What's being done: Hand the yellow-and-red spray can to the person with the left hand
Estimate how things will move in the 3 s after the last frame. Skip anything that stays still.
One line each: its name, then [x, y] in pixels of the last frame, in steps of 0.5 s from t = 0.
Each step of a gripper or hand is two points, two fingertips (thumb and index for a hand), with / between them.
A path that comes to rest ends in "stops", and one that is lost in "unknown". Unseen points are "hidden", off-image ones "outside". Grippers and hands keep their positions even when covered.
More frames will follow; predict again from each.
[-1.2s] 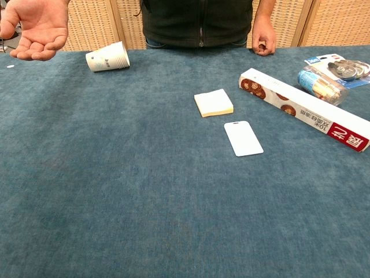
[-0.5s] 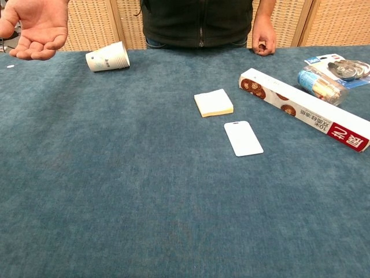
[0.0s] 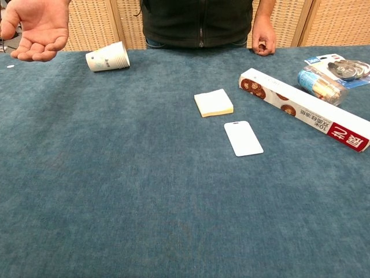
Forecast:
yellow-and-red spray can: hidden hidden hidden hidden [24, 7] [31, 24] [46, 49]
robot gripper: outside outside outside outside [38, 24]/[31, 0] [36, 32]/[27, 9] outside
human hand on the left: [6, 37]/[13, 56] [5, 37]/[11, 56] [4, 37]/[11, 56] [2, 34]/[7, 53] [1, 29]/[5, 47] [6, 31]/[11, 52] [30, 42]/[37, 71]

